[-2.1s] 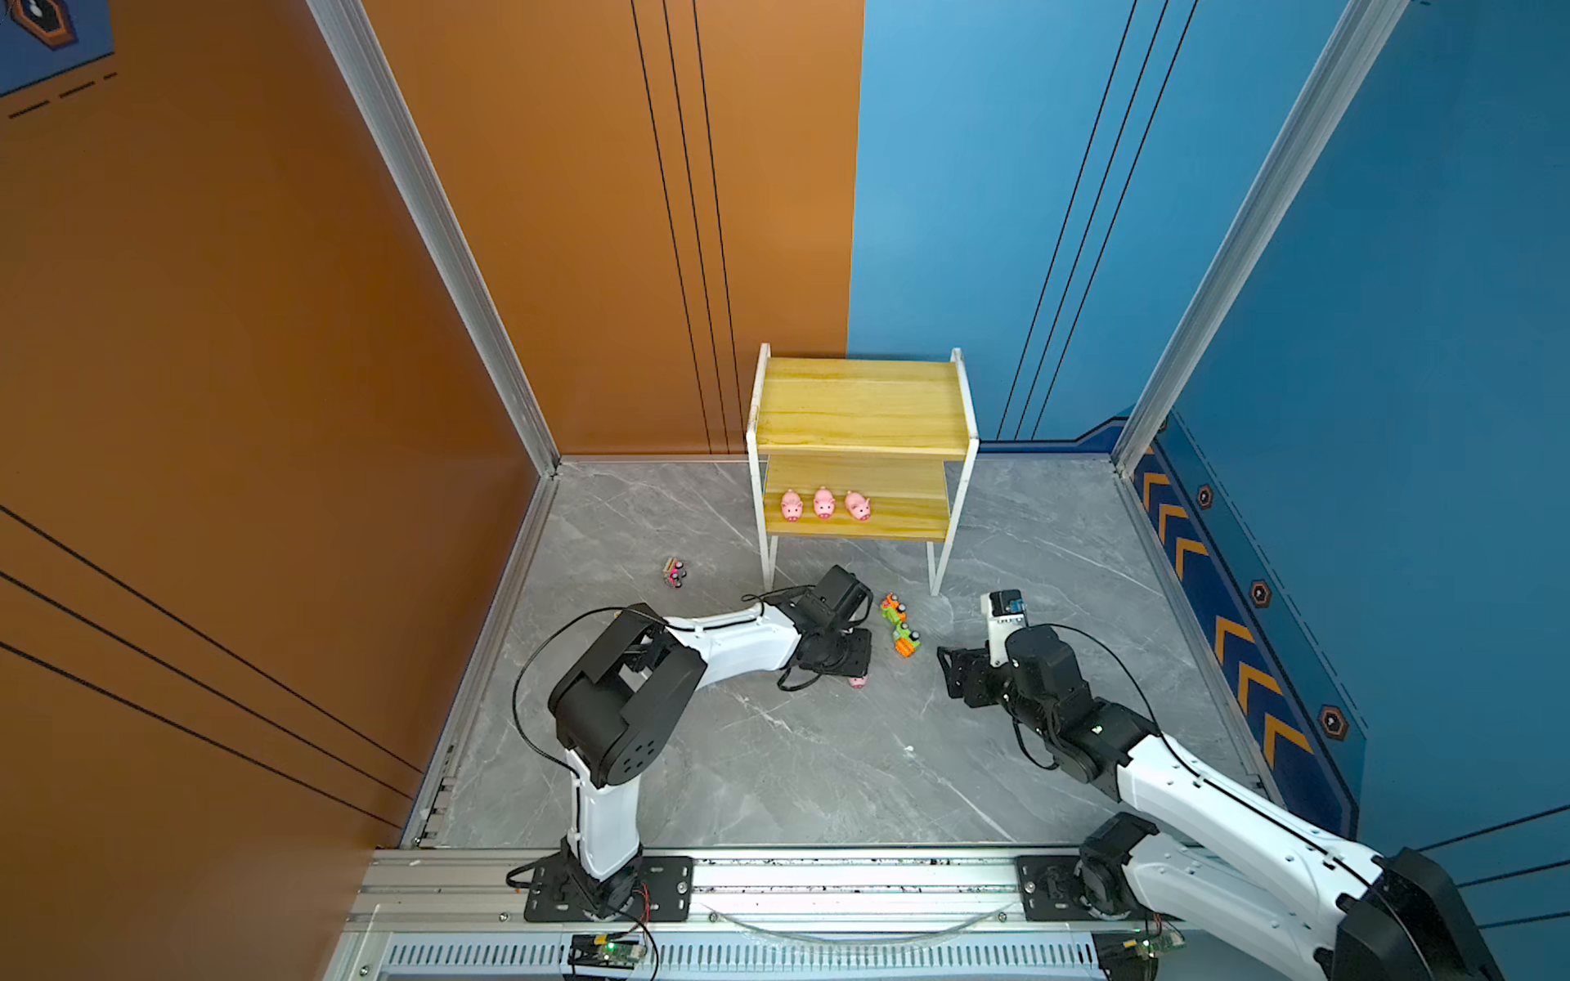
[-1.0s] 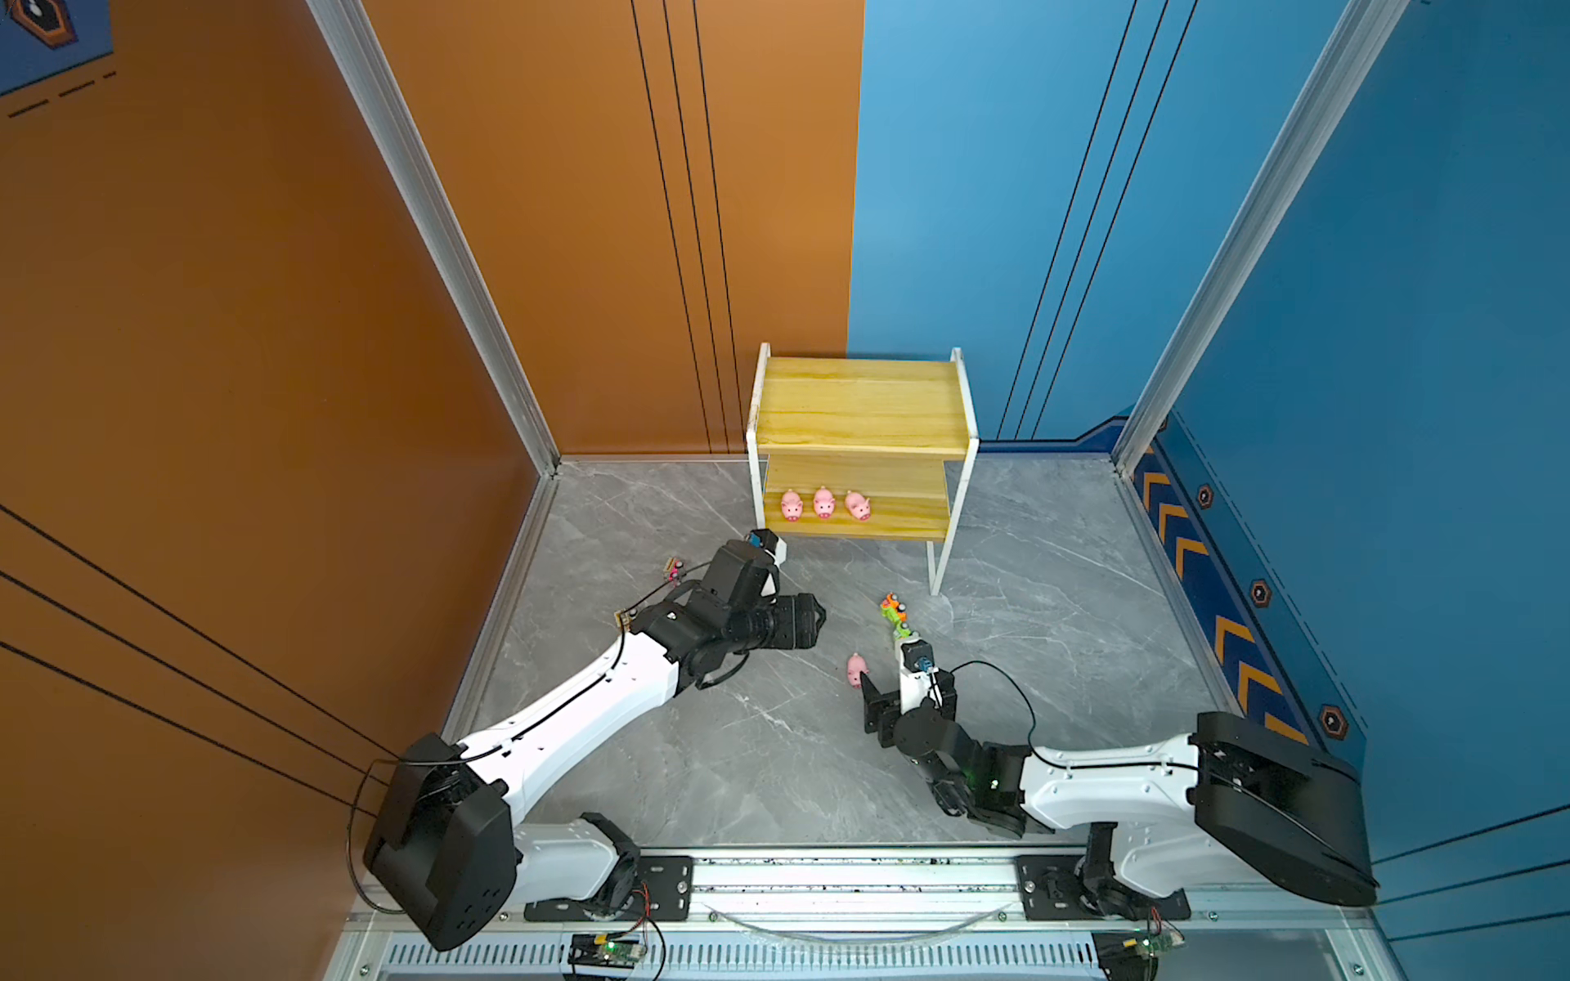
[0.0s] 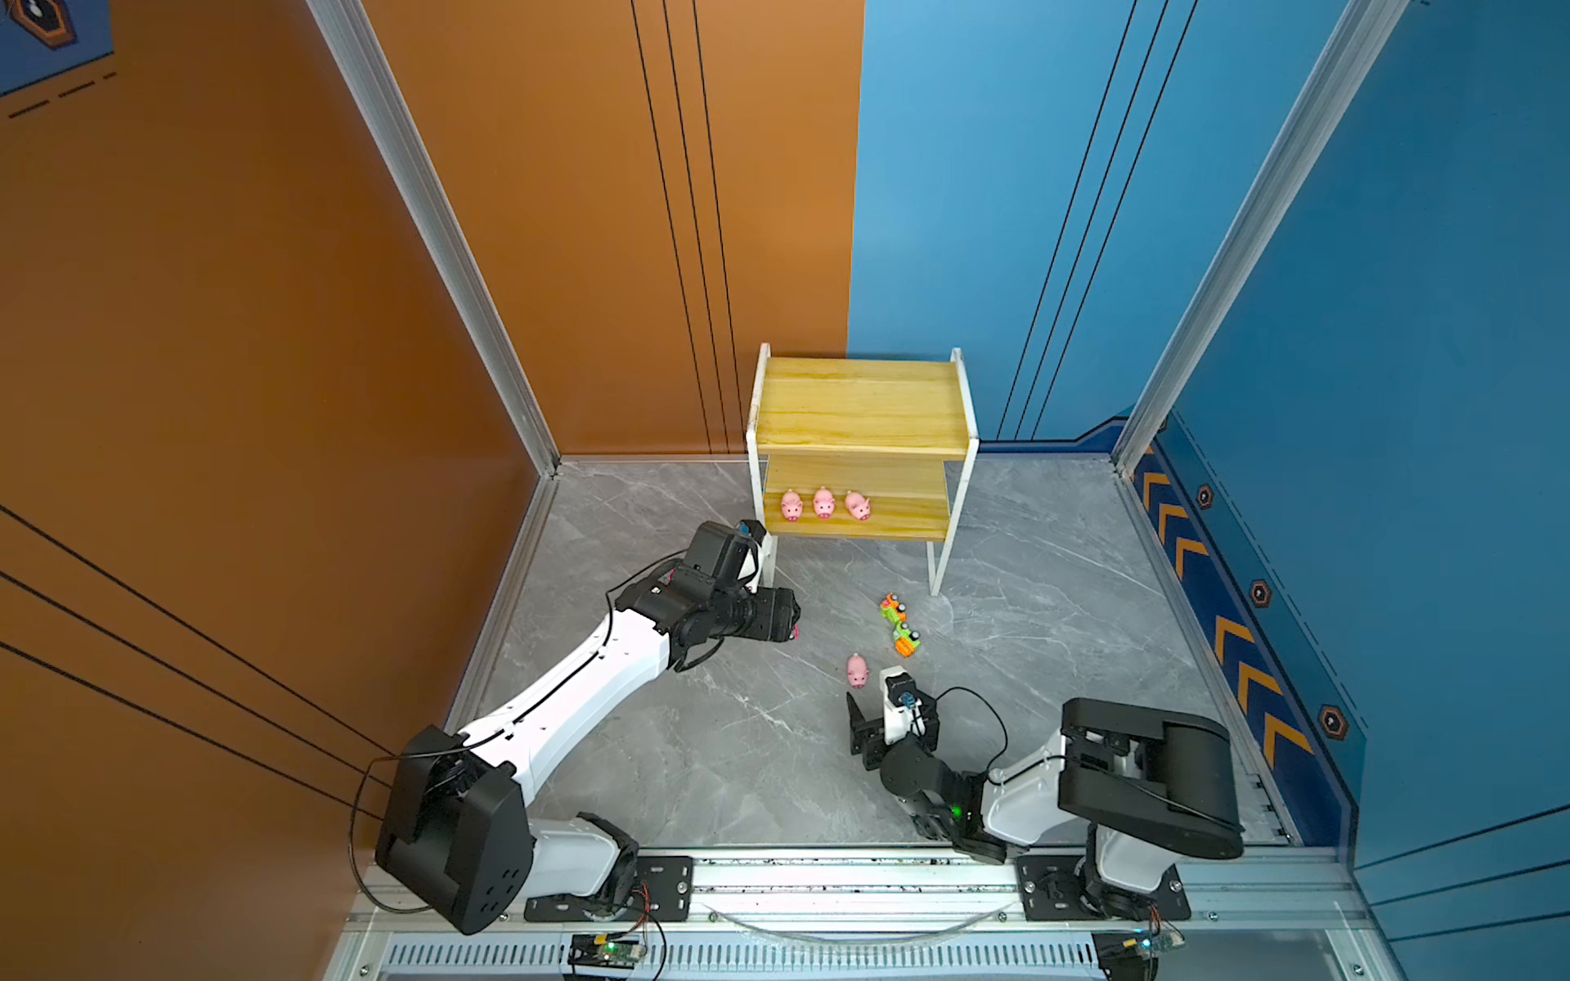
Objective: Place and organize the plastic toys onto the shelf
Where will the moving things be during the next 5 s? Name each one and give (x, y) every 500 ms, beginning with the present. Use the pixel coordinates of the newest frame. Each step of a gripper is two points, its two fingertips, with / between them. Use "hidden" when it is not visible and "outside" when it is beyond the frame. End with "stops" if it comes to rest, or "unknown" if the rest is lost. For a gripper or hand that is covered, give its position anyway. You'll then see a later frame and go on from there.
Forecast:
pink toy pig: (856, 670) (856, 670) (856, 670) (856, 670) (856, 670) (856, 670) (848, 648) (852, 641) (868, 619) (874, 571) (881, 542)
robot's right gripper: (849, 696)/(898, 682) (840, 694)/(888, 681) (844, 690)/(892, 679) (842, 684)/(885, 675) (843, 675)/(872, 670) (849, 677)/(866, 673) (839, 659)/(854, 652) (844, 654)/(860, 647) (859, 645)/(875, 637) (865, 576)/(883, 572) (875, 548)/(893, 545)

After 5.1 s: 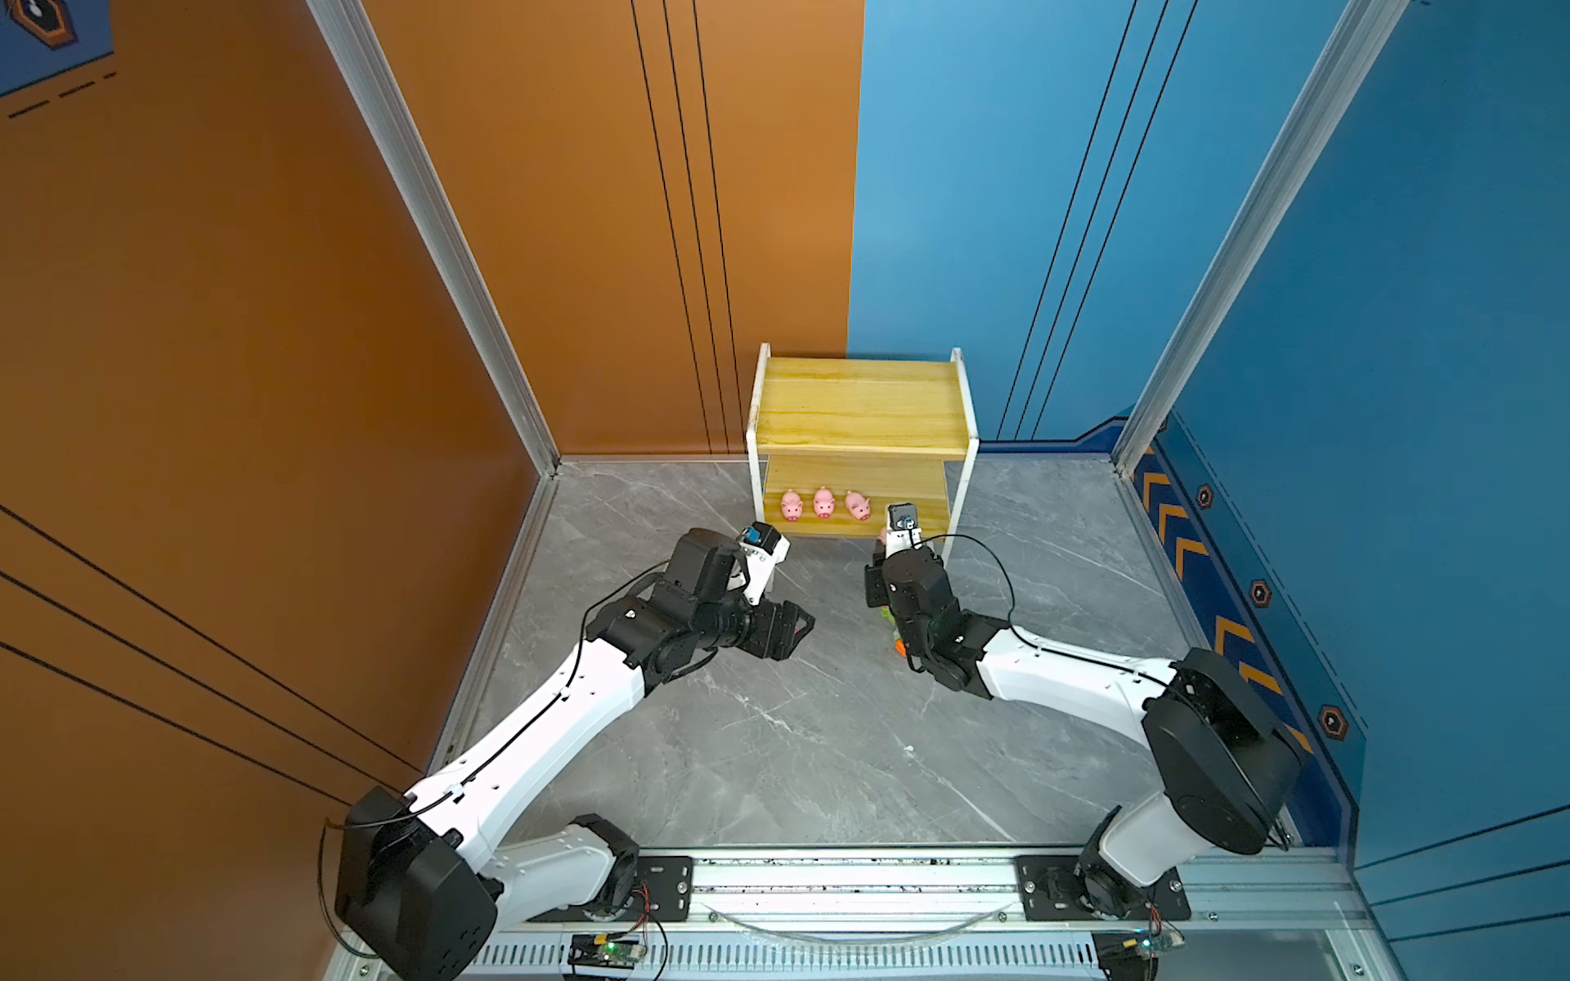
pink toy pig: (883, 537) (886, 522) (889, 512) stops
robot's left gripper: (772, 607)/(813, 624) (772, 607)/(813, 624) (772, 608)/(813, 624) (772, 609)/(813, 625) (772, 609)/(814, 626) (772, 609)/(814, 626) (758, 603)/(802, 617) (697, 588)/(745, 586) (659, 597)/(705, 582) stops
robot's right gripper: (879, 542)/(897, 540) (879, 527)/(897, 525) (885, 515)/(904, 514) (884, 503)/(905, 503) (875, 502)/(911, 502) (873, 506)/(915, 504) (895, 580)/(942, 573) (898, 632)/(944, 628) (888, 644)/(932, 637) (896, 638)/(938, 633) (886, 636)/(913, 633)

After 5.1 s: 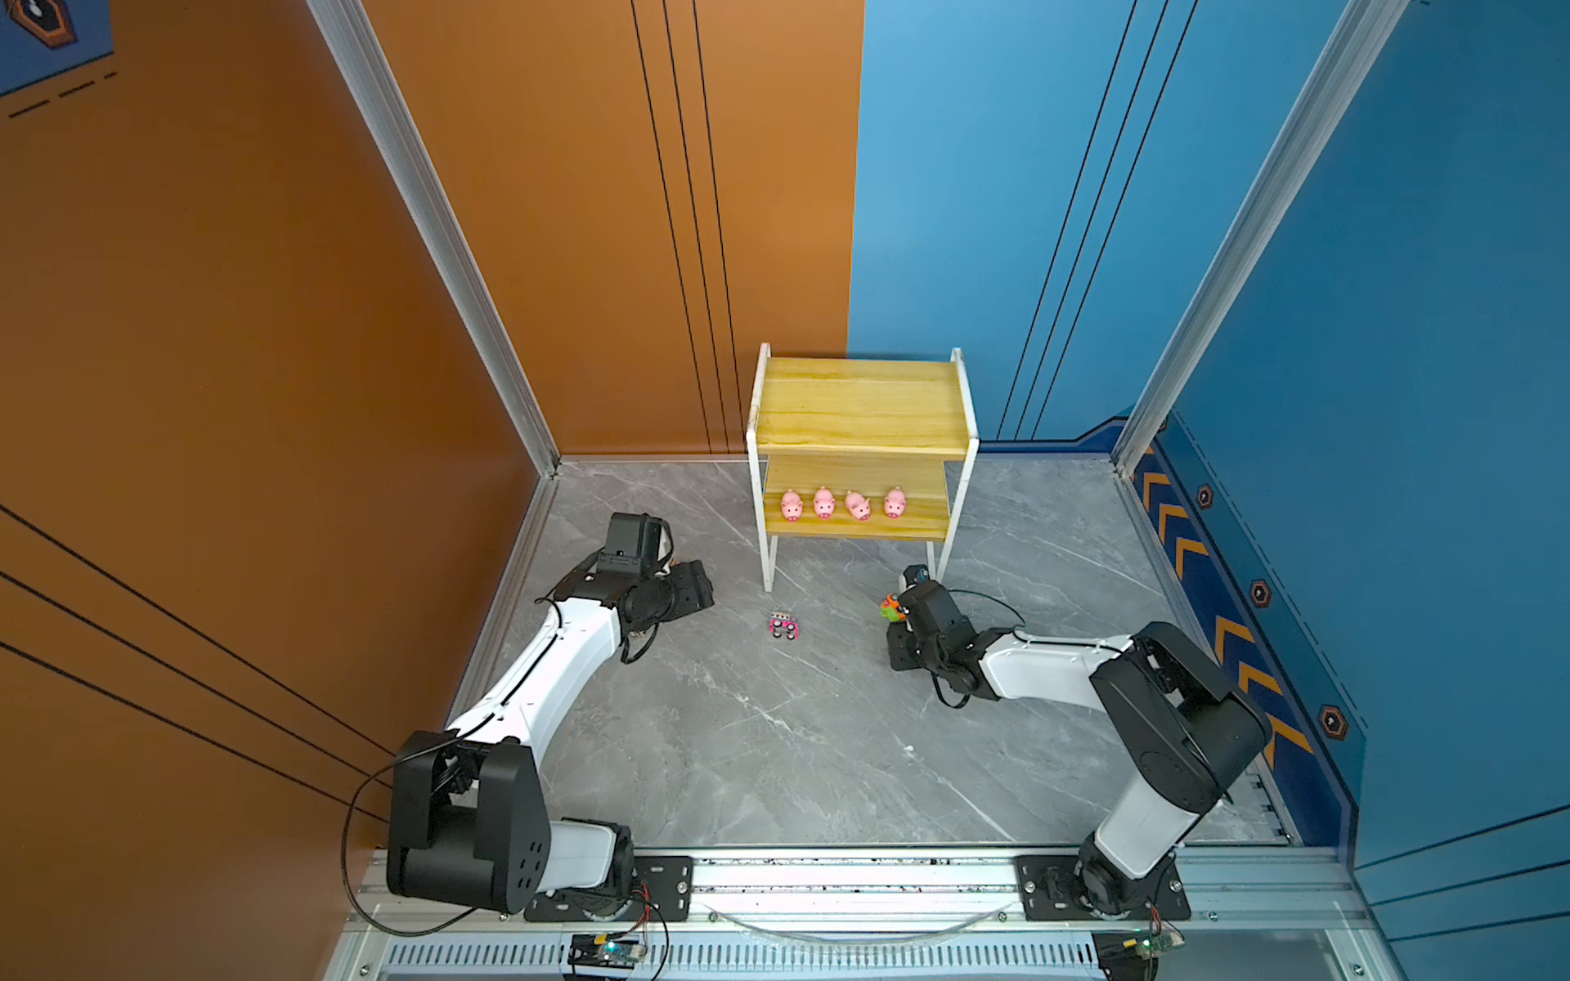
orange and green toy truck: hidden (913, 655) (923, 670) (932, 682) hidden hidden hidden hidden hidden hidden hidden
robot's left gripper: (668, 604)/(711, 588) (675, 602)/(718, 587) (689, 598)/(733, 586) (694, 597)/(739, 586) (701, 598)/(746, 589) stops
robot's right gripper: (889, 636)/(910, 633) (902, 649)/(921, 652) (939, 661)/(953, 676) (977, 637)/(990, 656) (913, 670)/(947, 667) (907, 691)/(939, 676) (911, 696)/(942, 680) (916, 692)/(947, 677) (931, 687)/(955, 678) stops

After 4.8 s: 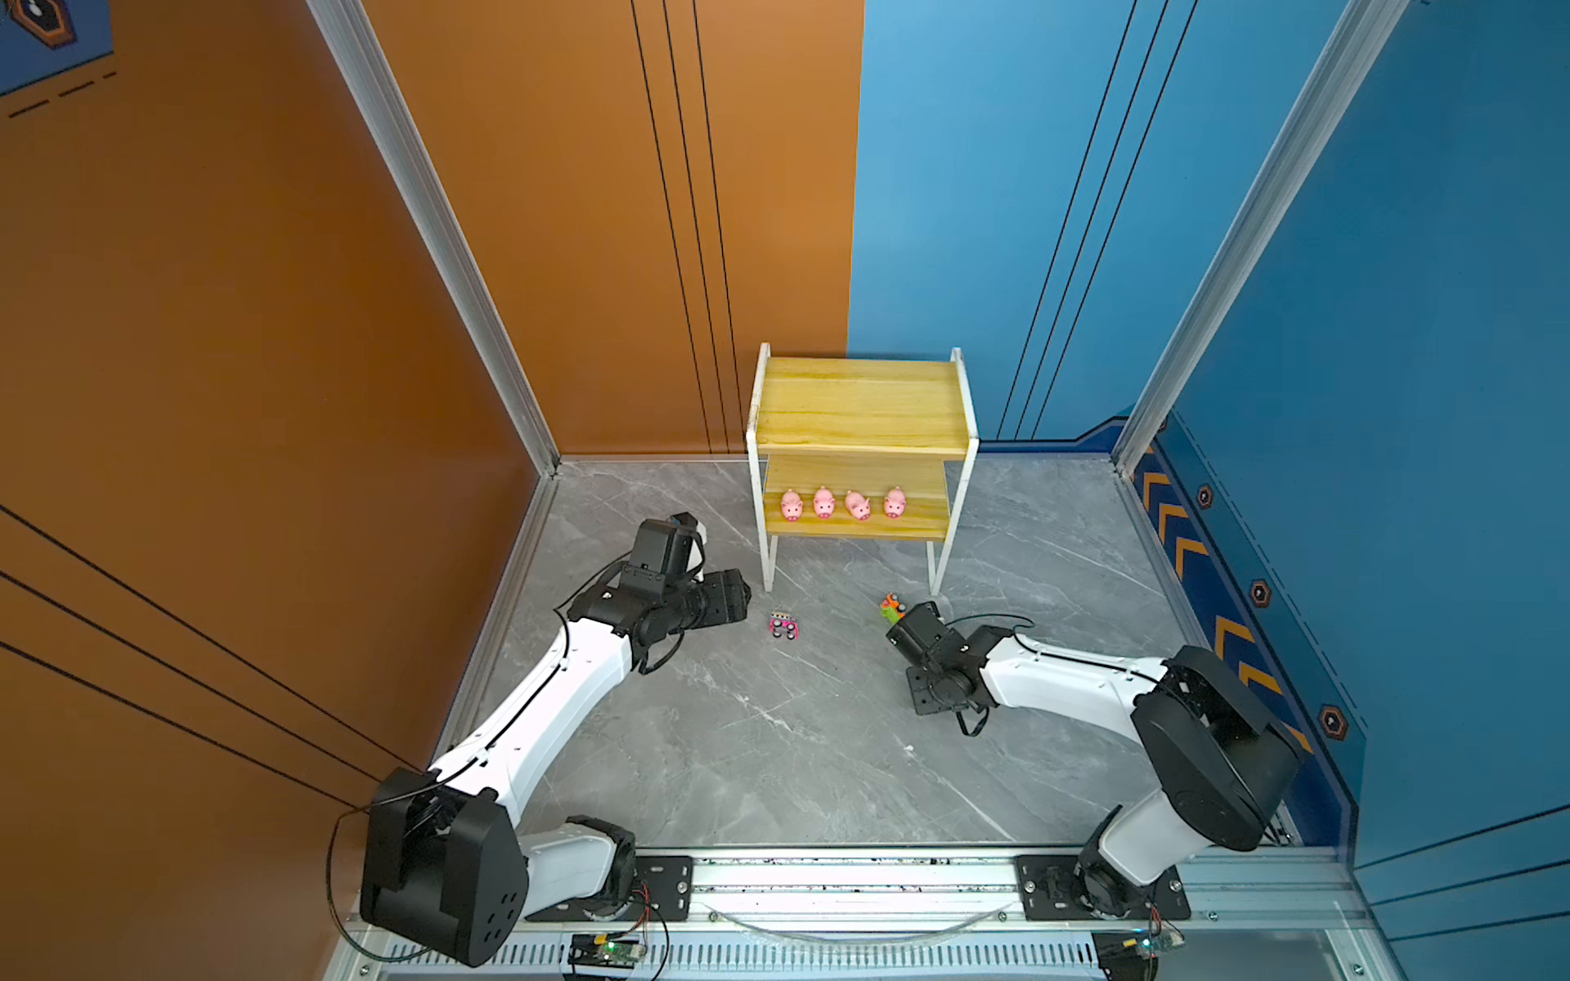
orange and green toy truck: hidden hidden hidden hidden (972, 635) hidden hidden hidden hidden hidden (976, 495)
robot's left gripper: (704, 602)/(750, 594) (704, 602)/(750, 594) (705, 602)/(751, 594) (705, 602)/(751, 594) (705, 602)/(751, 594) (708, 604)/(755, 597) (710, 605)/(756, 598) (711, 605)/(758, 598) (712, 605)/(759, 599) (763, 613)/(810, 633) (809, 577)/(856, 616)
robot's right gripper: (927, 691)/(950, 686) (942, 687)/(972, 684) (960, 682)/(995, 684) (985, 667)/(1025, 679) (990, 636)/(1037, 651) (966, 614)/(1010, 631) (958, 626)/(992, 641) (958, 631)/(987, 642) (965, 632)/(981, 637) (956, 616)/(974, 618) (963, 527)/(983, 527)

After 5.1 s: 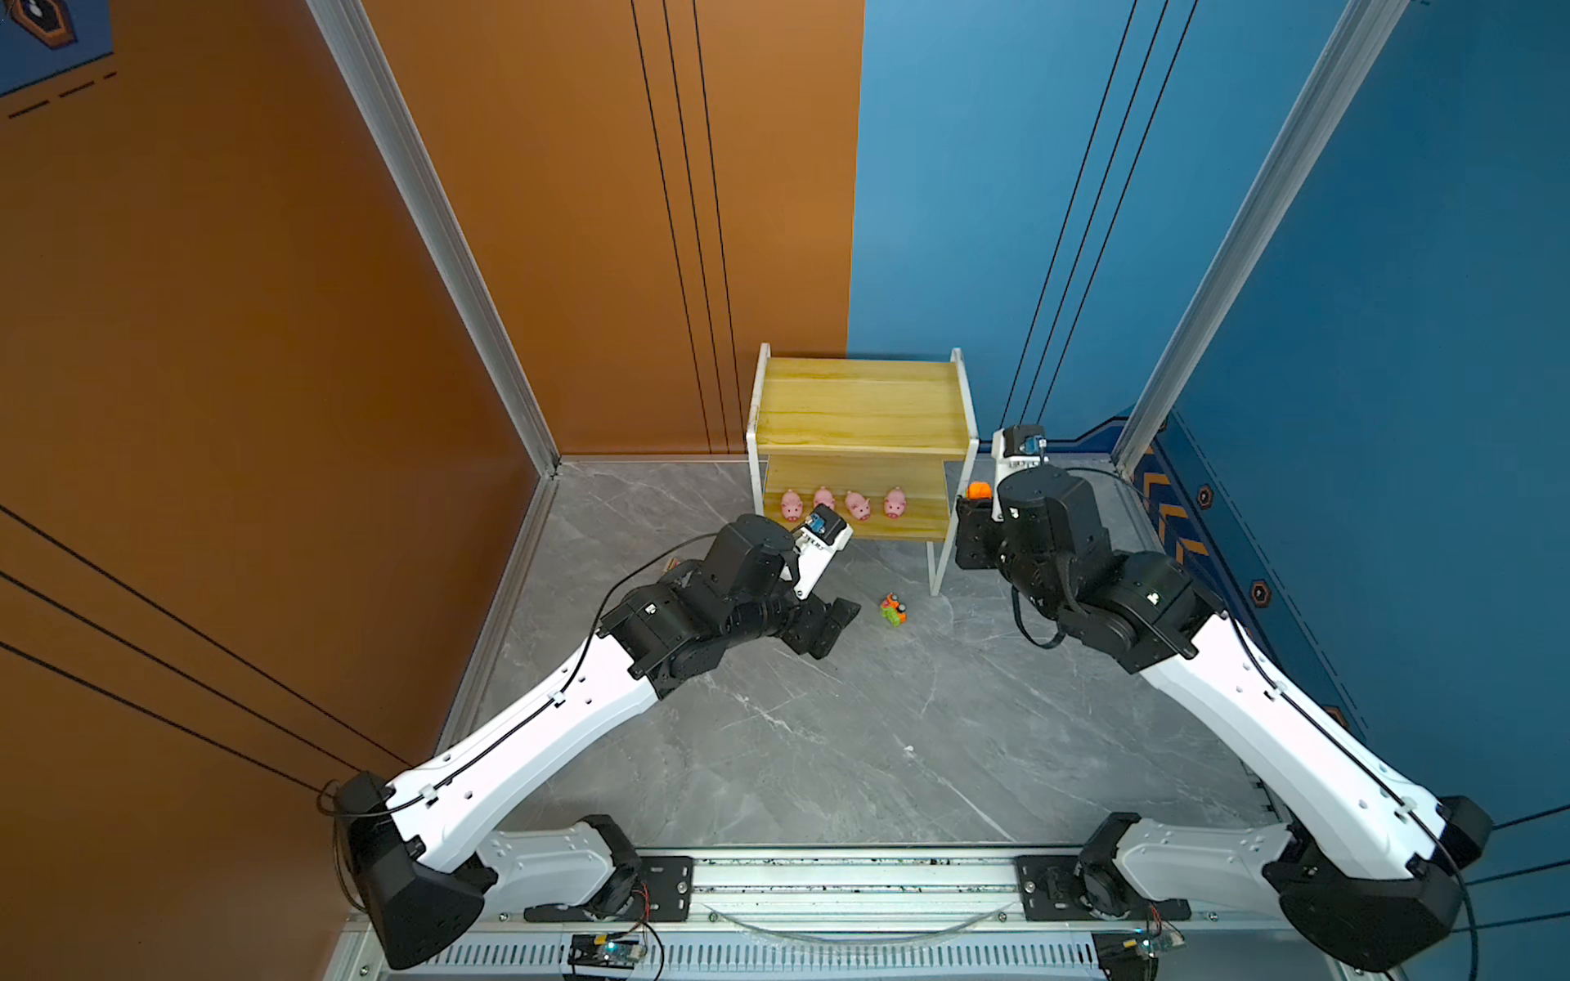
orange and green toy truck: (976, 495) (952, 397) hidden hidden hidden hidden hidden hidden hidden hidden hidden
robot's right gripper: (961, 503)/(982, 502) (941, 408)/(962, 408) (933, 399)/(953, 398) (930, 407)/(949, 407) (932, 406)/(950, 406) (927, 395)/(961, 395) (935, 382)/(972, 382) (912, 401)/(954, 398) (913, 410)/(953, 407) (924, 399)/(944, 398) (949, 421)/(971, 420)

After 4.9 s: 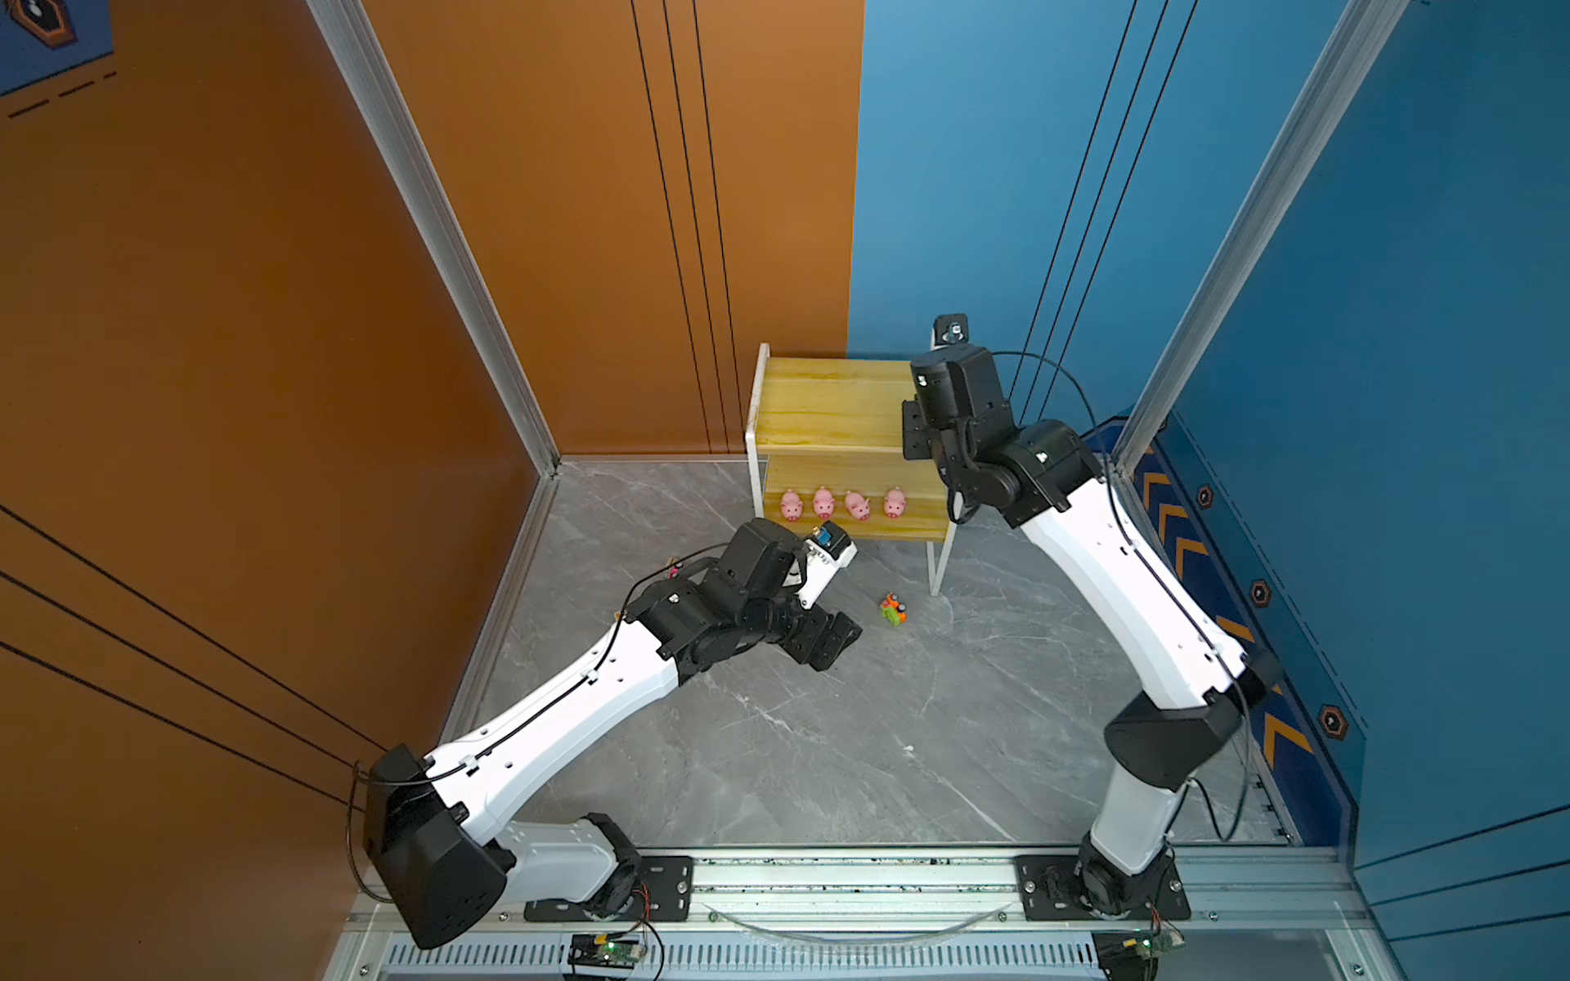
robot's left gripper: (815, 597)/(858, 633) (803, 584)/(848, 617) (790, 577)/(837, 606) (769, 570)/(817, 594) (753, 566)/(803, 587) (751, 556)/(802, 575) (766, 564)/(815, 584) (749, 565)/(799, 574) (752, 569)/(801, 578) (757, 571)/(806, 579) (773, 581)/(821, 592)
robot's right gripper: (928, 404)/(950, 402) (961, 593)/(982, 590) (919, 713)/(936, 706) (866, 718)/(880, 708) (859, 711)/(877, 696) (856, 693)/(880, 675) (862, 716)/(901, 693) (851, 734)/(892, 712) (857, 720)/(877, 712) (881, 691)/(897, 693) (920, 664)/(941, 686)

